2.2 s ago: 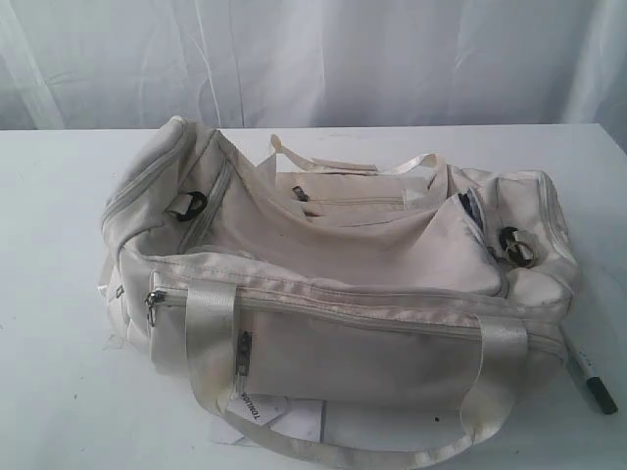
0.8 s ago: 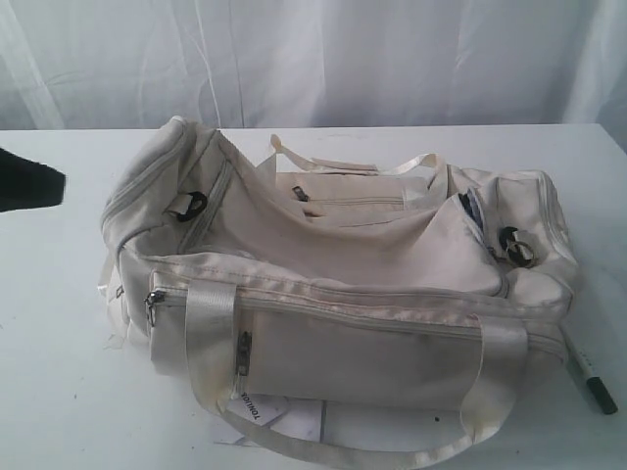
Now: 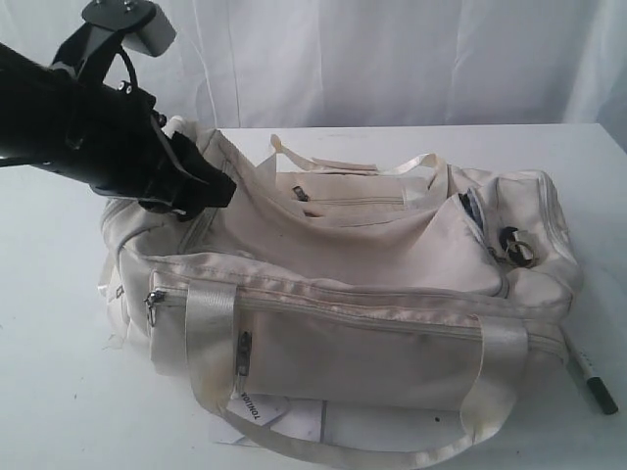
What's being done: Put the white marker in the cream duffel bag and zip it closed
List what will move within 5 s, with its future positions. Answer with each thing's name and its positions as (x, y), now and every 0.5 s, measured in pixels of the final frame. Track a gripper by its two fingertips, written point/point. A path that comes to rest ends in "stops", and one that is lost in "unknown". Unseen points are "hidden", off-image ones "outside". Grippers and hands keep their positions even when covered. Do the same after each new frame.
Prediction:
robot's left gripper: (141, 87)/(177, 95) (158, 84)/(195, 92) (158, 84)/(195, 92) (158, 84)/(195, 92) (159, 88)/(195, 96) (160, 93)/(196, 101) (161, 96)/(197, 105) (161, 92)/(196, 100) (163, 83)/(200, 87) (278, 104)/(317, 113) (357, 97)/(400, 107)
robot's right gripper: outside outside (599, 197)/outside outside outside outside (608, 208)/outside (585, 217)/outside (543, 224)/(578, 246) (524, 230)/(557, 251) (532, 229)/(537, 233)

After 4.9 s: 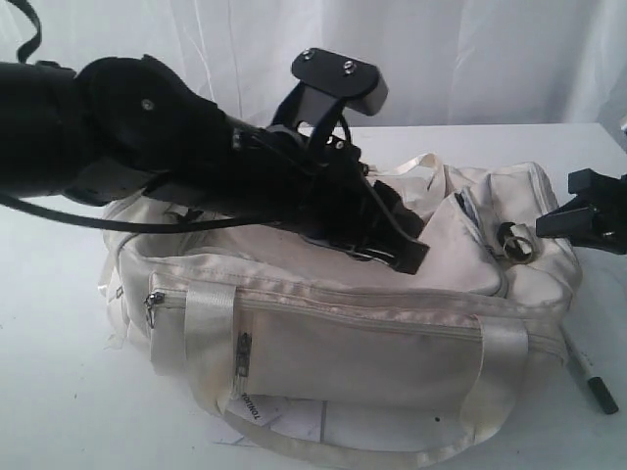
robot's left gripper: (331, 102)/(372, 111) (454, 84)/(498, 101) (476, 102)/(525, 127) (444, 108)/(487, 133) (464, 100)/(510, 124) (468, 131)/(495, 146) (474, 132)/(491, 141) (465, 127)/(501, 150) (466, 123)/(498, 151) (478, 142)/(487, 150) (498, 138)/(503, 142)
robot's right gripper: (532, 230)/(542, 237) (530, 225)/(533, 228) (524, 217)/(527, 220) (522, 215)/(525, 218) (522, 214)/(525, 217) (521, 214)/(524, 216) (518, 215)/(521, 218) (517, 214)/(520, 216) (517, 213)/(520, 216) (509, 214)/(512, 217) (509, 213)/(512, 216)

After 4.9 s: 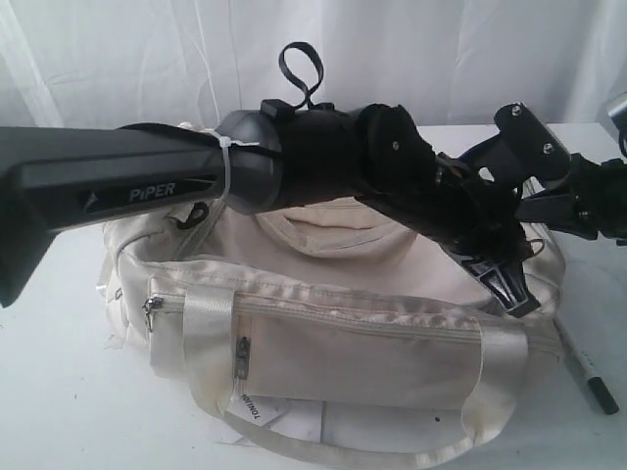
cream duffel bag: (333, 282) (332, 282) (329, 284) (327, 285) (337, 280) (338, 281) (339, 300) (343, 311) stops
robot's left gripper: (496, 132)/(501, 136) (524, 174)/(529, 179) (514, 160)/(519, 166) (470, 193)/(474, 201) (440, 179)/(445, 187) (425, 192)/(429, 200) (431, 213)/(436, 221) (441, 201)/(446, 208) (450, 169)/(455, 176) stops
robot's right gripper: (509, 213)/(511, 216) (509, 222)/(512, 225) (502, 221)/(505, 224) (504, 193)/(506, 196) (528, 181)/(531, 184) (534, 183)/(536, 186) (551, 148)/(561, 162) (552, 117)/(572, 135) (501, 179)/(533, 193) (463, 260)/(515, 270) (464, 273)/(521, 283)

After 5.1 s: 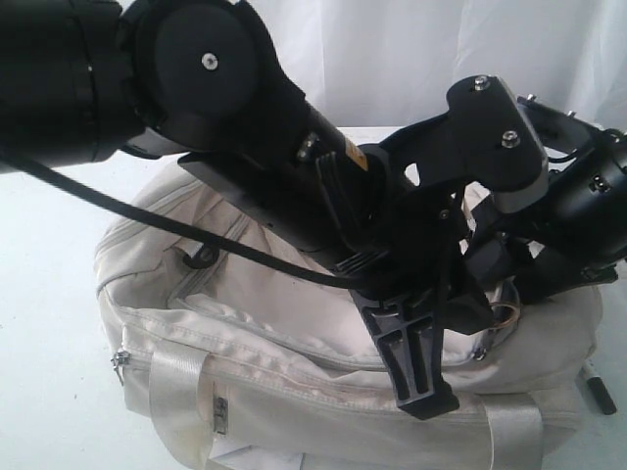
cream duffel bag: (345, 315) (345, 315) (346, 314) (350, 313) (356, 304) (350, 294) (339, 289) (328, 291) (323, 293) stops
robot's left gripper: (453, 168)/(458, 176) (453, 168)/(458, 176) (436, 192)/(440, 200) (370, 194)/(373, 202) (265, 219)/(268, 227) (107, 156)/(111, 162) (69, 133)/(75, 139) (39, 143)/(45, 148) (43, 164)/(49, 169) (61, 158)/(66, 162) (62, 116)/(91, 139)
robot's right gripper: (454, 282)/(510, 291) (469, 295)/(483, 298) (490, 292)/(492, 292) (504, 281)/(506, 281) (528, 240)/(530, 241) (527, 230)/(529, 230) (522, 227)/(524, 227) (507, 225)/(509, 225) (468, 192)/(505, 196) (371, 195)/(401, 176) (317, 253)/(343, 224)

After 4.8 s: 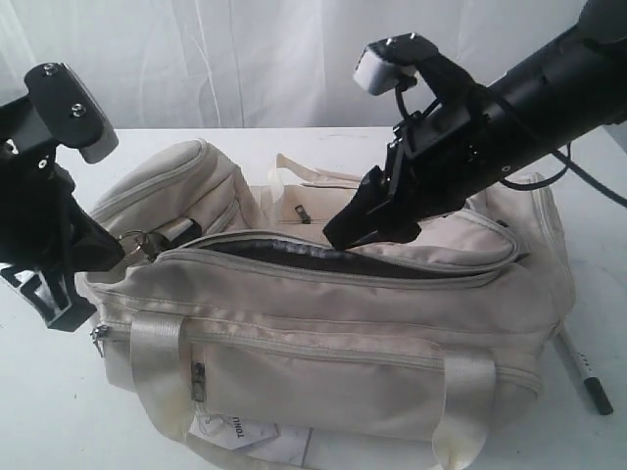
robot's left gripper: (69, 155)/(78, 162) (88, 79)/(119, 108) (171, 114)/(198, 154) (176, 129)/(206, 183) (209, 165)/(222, 192) (214, 186)/(218, 194) (215, 215)/(218, 223) (201, 280)/(204, 288) (197, 286)/(201, 294) (204, 223)/(221, 256) (204, 219)/(221, 252)
robot's right gripper: (329, 236)/(356, 210) (311, 261)/(338, 233) (311, 267)/(337, 239) (311, 268)/(337, 239) (313, 267)/(336, 241) (320, 209)/(321, 208) (320, 96)/(321, 94) (356, 51)/(358, 49) (365, 52)/(366, 51) (339, 125)/(361, 106) (374, 116)/(400, 88)

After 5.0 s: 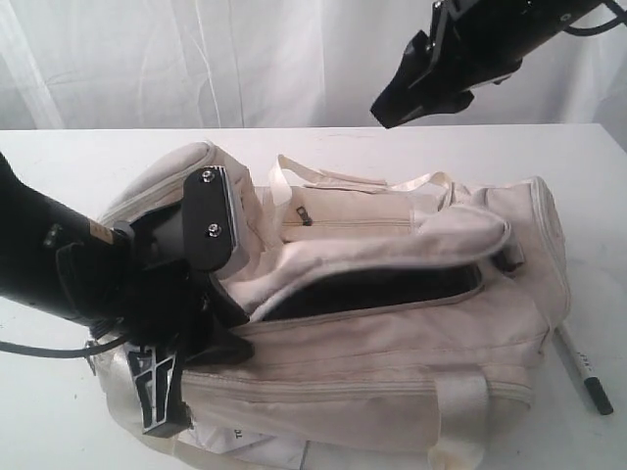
white marker with black cap: (579, 360) (579, 360) (579, 360) (579, 360) (579, 360) (579, 360) (579, 360) (597, 337) (598, 310) (579, 334) (533, 359)
robot's left gripper: (204, 219)/(221, 252) (211, 190)/(229, 221) (213, 190)/(232, 221) (214, 199)/(233, 230) (216, 199)/(234, 229) (216, 200)/(234, 230) (215, 196)/(234, 226) (215, 195)/(234, 224) (215, 194)/(234, 224) (216, 191)/(236, 221) (216, 187)/(236, 216)
robot's right gripper: (374, 116)/(400, 88) (500, 157)/(543, 130) (564, 269)/(615, 256) (584, 325)/outside (564, 352)/(608, 346) (560, 373)/(601, 368) (573, 373)/(587, 371) (586, 355)/(601, 353) (614, 317)/outside (581, 351)/(597, 350) (546, 373)/(561, 370)

